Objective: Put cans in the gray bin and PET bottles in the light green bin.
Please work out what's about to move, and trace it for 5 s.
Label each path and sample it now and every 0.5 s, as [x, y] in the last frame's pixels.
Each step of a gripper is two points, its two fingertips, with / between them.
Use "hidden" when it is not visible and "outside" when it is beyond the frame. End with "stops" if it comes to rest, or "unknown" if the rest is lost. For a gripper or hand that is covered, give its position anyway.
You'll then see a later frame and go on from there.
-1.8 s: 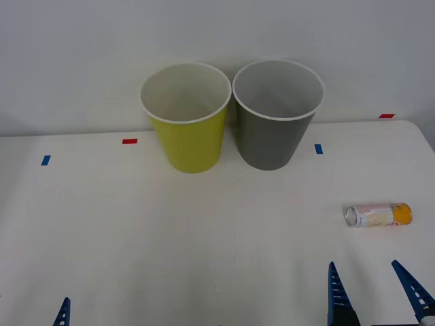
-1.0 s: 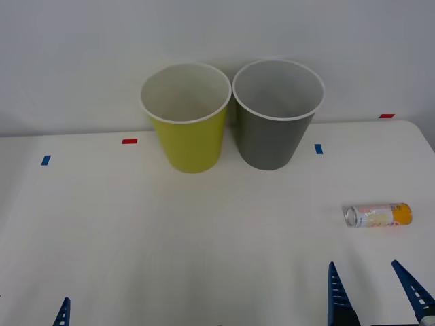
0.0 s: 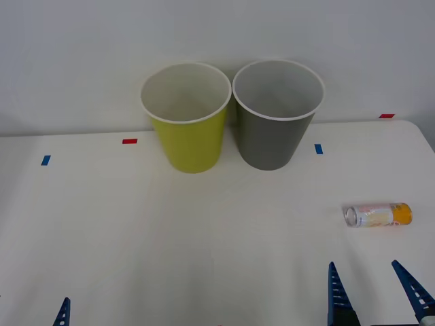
robot's right gripper: [334, 267]/[392, 265] [334, 267]/[392, 265] [336, 270]/[394, 269] [344, 260]/[404, 259] [349, 235]/[407, 238] [362, 207]/[411, 225] [373, 209]/[411, 243] [378, 199]/[404, 243] [379, 195]/[387, 242] [386, 195]/[395, 242] [391, 199]/[403, 246]

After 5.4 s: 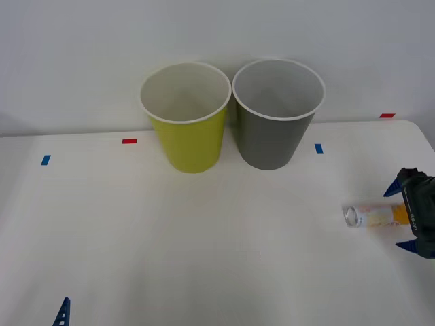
orange and pink drink can: [379, 215] [379, 215] [379, 215] [379, 215] [379, 215] [379, 215] [377, 216] [374, 217] [390, 211] [410, 204] [426, 192]
robot's right gripper: [388, 196]/[399, 241] [377, 196]/[391, 238] [382, 196]/[397, 237] [381, 198]/[394, 239] [382, 203]/[396, 243] [384, 199]/[394, 238] [381, 208]/[387, 228] [379, 219]/[380, 220] [388, 206]/[388, 207] [407, 194]/[408, 194] [424, 181]/[425, 182]

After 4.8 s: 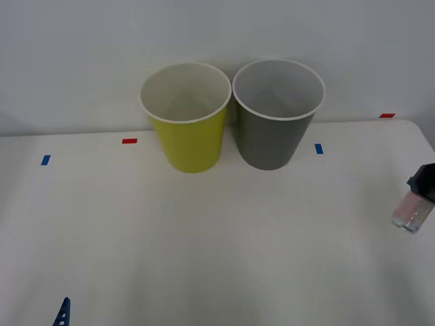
orange and pink drink can: [421, 200] [432, 180] [434, 155] [412, 114] [376, 64] [327, 37] [300, 31] [293, 32] [291, 33] hidden hidden
robot's right gripper: [419, 188]/[420, 189] [433, 163]/[434, 164] outside [429, 86]/[430, 86] [382, 35]/[383, 34] [320, 14]/[322, 14] [294, 8]/[295, 7] [287, 11]/[288, 11] [285, 13]/[286, 12] [269, 18]/[303, 11] [264, 18]/[313, 8]

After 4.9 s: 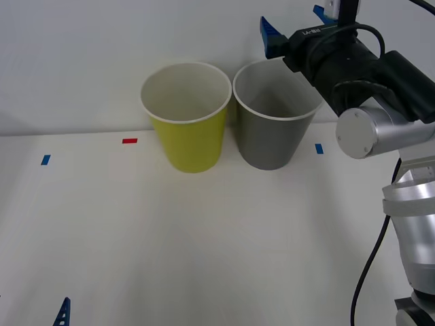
robot's right gripper: [263, 19]/[311, 8] [268, 16]/[317, 6] [286, 16]/[339, 5] [332, 57]/[391, 48] [363, 105]/[425, 101] [368, 132]/[432, 126] [378, 144]/outside [389, 198]/outside [395, 248]/outside [388, 269]/outside [386, 272]/outside

